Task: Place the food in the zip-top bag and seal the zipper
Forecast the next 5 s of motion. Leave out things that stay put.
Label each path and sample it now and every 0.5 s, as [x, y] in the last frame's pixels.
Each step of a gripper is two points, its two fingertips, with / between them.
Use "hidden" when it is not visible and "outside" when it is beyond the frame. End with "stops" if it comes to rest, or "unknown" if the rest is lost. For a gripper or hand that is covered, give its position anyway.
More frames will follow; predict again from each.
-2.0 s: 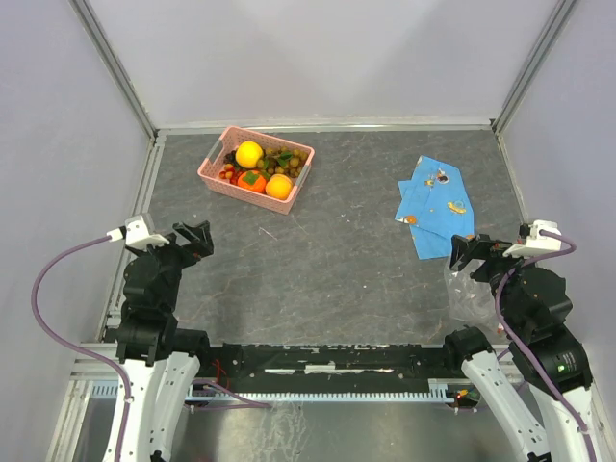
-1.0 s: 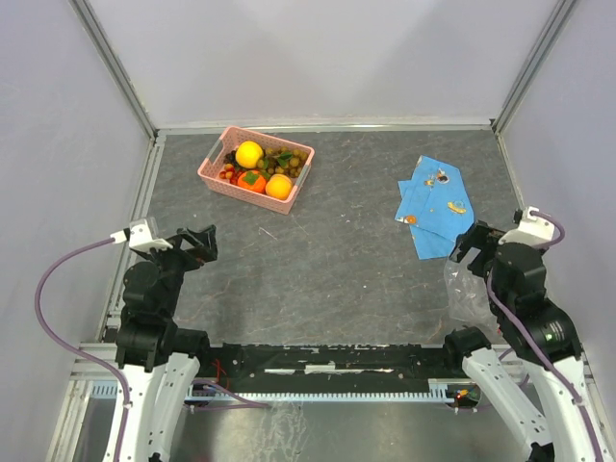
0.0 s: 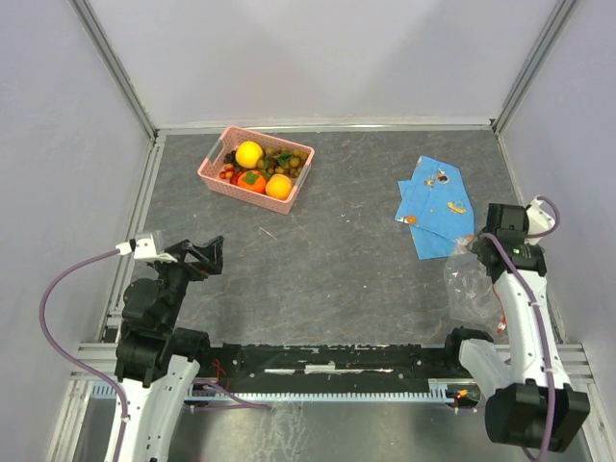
clear zip-top bag with orange zipper: [475, 287] [473, 283] [470, 279] [460, 269] [425, 249] [388, 244] [349, 244] [338, 241] [329, 237] [313, 230] [307, 229]
robot's left gripper: [190, 239]/[220, 236] [190, 239]/[220, 236] [191, 239]/[221, 236] [196, 239]/[226, 235] [226, 239]/[249, 233] [265, 235]/[284, 228] [297, 235]/[314, 229] [292, 236]/[310, 228] [304, 234]/[305, 233] [281, 224]/[281, 224] [281, 229]/[281, 229]
robot's right gripper: [482, 251]/[504, 269] [495, 252]/[508, 271] [494, 260]/[495, 262] [481, 240]/[481, 240] [437, 217]/[437, 217] [384, 214]/[384, 214] [349, 215]/[349, 215] [336, 211]/[336, 211] [334, 209]/[334, 209] [339, 205]/[339, 205] [344, 208]/[350, 208]

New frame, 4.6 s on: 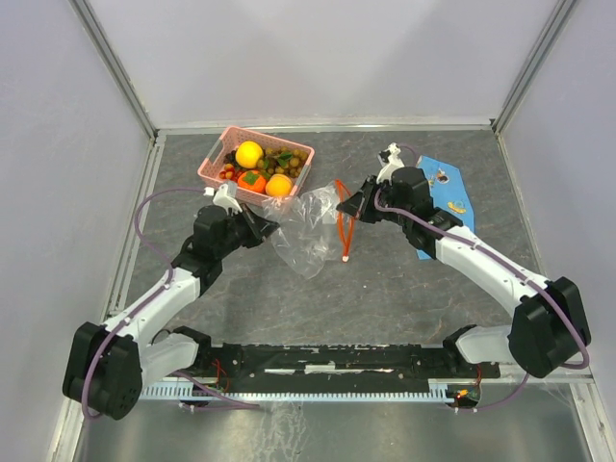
clear zip-top bag with orange zipper: [308, 228] [307, 230] [305, 232] [304, 232] [303, 231] [315, 224] [337, 214] [321, 234] [304, 237] [296, 234] [295, 237]
robot's left gripper: [278, 224]/[278, 224] [281, 229]/[281, 229] [282, 230]/[282, 230] [283, 232]/[283, 232] [273, 230]/[273, 230] [265, 232]/[267, 231] [234, 220]/[251, 209] [269, 214]/[283, 203] [277, 216]/[289, 207] [278, 223]/[286, 218] [275, 221]/[275, 221]
robot's right gripper: [338, 207]/[338, 207] [349, 206]/[358, 206] [330, 228]/[344, 221] [324, 233]/[336, 229] [330, 224]/[330, 224] [333, 220]/[333, 220] [331, 208]/[331, 208] [311, 227]/[311, 227] [296, 234]/[296, 234] [285, 235]/[285, 235] [290, 249]/[298, 238]

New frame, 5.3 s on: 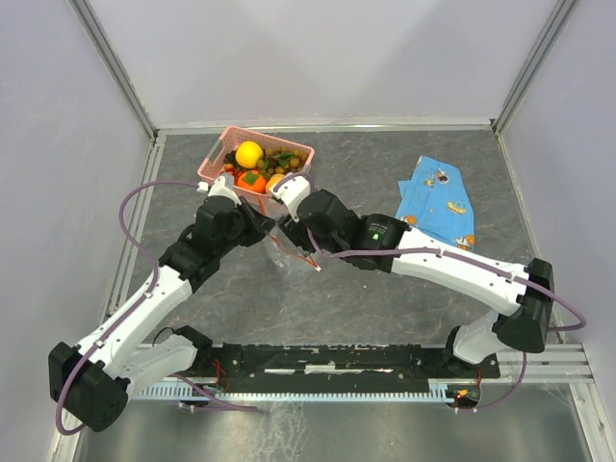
clear zip-top bag with orange zipper: [292, 242] [294, 241] [300, 233] [304, 229] [307, 229] [315, 230] [323, 229] [336, 222] [354, 211] [361, 204] [357, 205]
robot's left gripper: [274, 222]/[274, 222] [274, 223]/[274, 223] [269, 232]/[282, 224] [282, 235]/[293, 225] [282, 236]/[282, 236] [295, 230]/[295, 230] [300, 232]/[300, 232] [298, 227]/[304, 225] [276, 207]/[294, 199] [238, 182]/[258, 169] [226, 157]/[247, 143]
robot's right gripper: [295, 234]/[311, 218] [307, 228]/[312, 224] [314, 217]/[314, 217] [318, 209]/[318, 209] [340, 208]/[340, 208] [342, 209]/[358, 200] [348, 204]/[350, 204] [371, 191]/[371, 191] [387, 188]/[387, 188] [379, 190]/[379, 190] [372, 191]/[372, 191]

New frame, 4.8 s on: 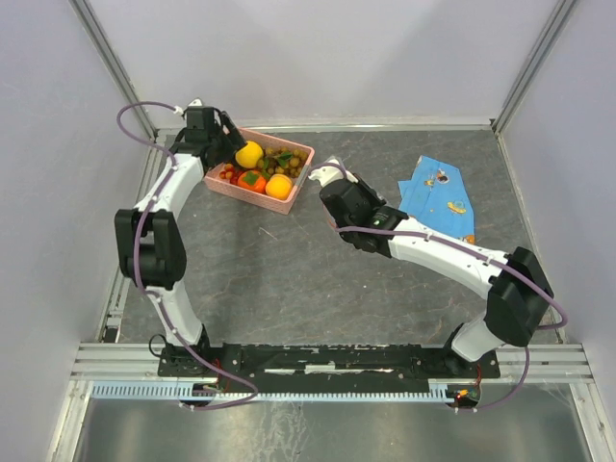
clear zip-top bag with orange zipper: [358, 205] [355, 207] [353, 208] [352, 209] [350, 211] [345, 213] [334, 218] [325, 223] [318, 225] [310, 227] [302, 232]
yellow round fruit: [249, 154] [249, 156] [251, 157] [251, 158] [246, 153] [240, 164] [251, 187] [271, 210] [276, 223] [272, 232] [266, 238]
robot's left gripper: [223, 158]/[244, 143] [233, 161]/[254, 147] [240, 162]/[259, 148] [244, 167]/[263, 152] [239, 161]/[259, 148] [227, 160]/[250, 146] [241, 184]/[263, 171] [259, 203]/[278, 192] [276, 215]/[295, 204] [263, 232]/[286, 219] [250, 237]/[276, 226]
robot's right gripper: [374, 190]/[374, 190] [369, 190]/[369, 190] [368, 190]/[368, 190] [368, 191]/[368, 191] [368, 191]/[368, 191] [363, 191]/[363, 191] [352, 190]/[352, 190] [341, 196]/[341, 196] [330, 199]/[330, 199] [315, 207]/[315, 207] [296, 221]/[296, 221]

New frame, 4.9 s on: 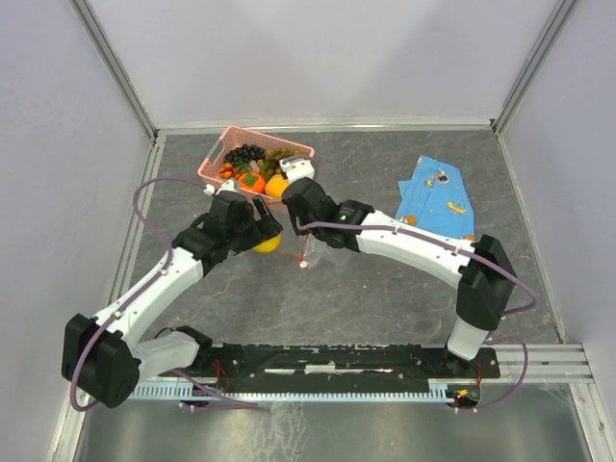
clear zip-top bag with orange zipper: [303, 231] [299, 235] [296, 239] [293, 240] [292, 239] [295, 235] [299, 232] [302, 226] [324, 217] [354, 209] [354, 209]
yellow round fruit: [267, 239] [266, 235] [264, 233] [275, 234] [307, 232] [304, 236] [306, 233] [307, 229] [328, 218] [358, 214] [356, 214]
robot's left gripper: [254, 239]/[279, 227] [253, 231]/[279, 220] [251, 235]/[277, 224] [245, 236]/[274, 224] [233, 227]/[263, 214] [240, 233]/[262, 225] [265, 224]/[265, 224] [265, 220]/[265, 220] [264, 203]/[277, 198] [252, 187]/[277, 177] [262, 178]/[288, 173]
robot's right gripper: [298, 217]/[298, 217] [286, 222]/[286, 222] [284, 223]/[284, 223] [281, 221]/[281, 221] [288, 217]/[288, 217] [294, 215]/[294, 215] [309, 217]/[312, 216] [328, 216]/[328, 216] [351, 190]/[351, 190] [375, 180]/[375, 180] [376, 179]/[376, 179]

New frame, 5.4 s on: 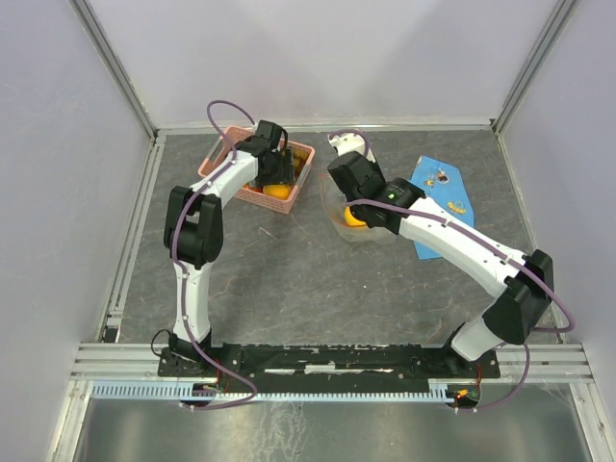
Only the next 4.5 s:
clear zip-top bag with orange zipper: [354, 209] [353, 209] [352, 210] [351, 211] [350, 212] [348, 212] [344, 213] [335, 219] [328, 226] [326, 230]
yellow round fruit: [357, 214] [356, 214] [355, 216] [354, 218] [353, 218] [352, 219] [351, 221] [341, 226] [328, 232] [331, 234]
orange peach-like fruit: [277, 188] [277, 189] [274, 192] [270, 194] [264, 187] [257, 182] [264, 193] [285, 203] [299, 211] [300, 218]
robot's left gripper: [265, 187]/[290, 184] [265, 189]/[290, 187] [262, 195]/[288, 193] [258, 194]/[283, 192] [251, 185]/[276, 179] [245, 178]/[266, 166] [254, 190]/[271, 177] [278, 194]/[296, 190] [287, 197]/[307, 196] [286, 204]/[310, 204]
robot's right gripper: [376, 182]/[376, 182] [375, 184]/[375, 184] [373, 187]/[373, 187] [371, 188]/[371, 188] [368, 189]/[368, 189] [362, 192]/[362, 192] [353, 195]/[353, 195] [341, 199]/[341, 199] [332, 204]/[332, 204] [328, 207]/[328, 207]

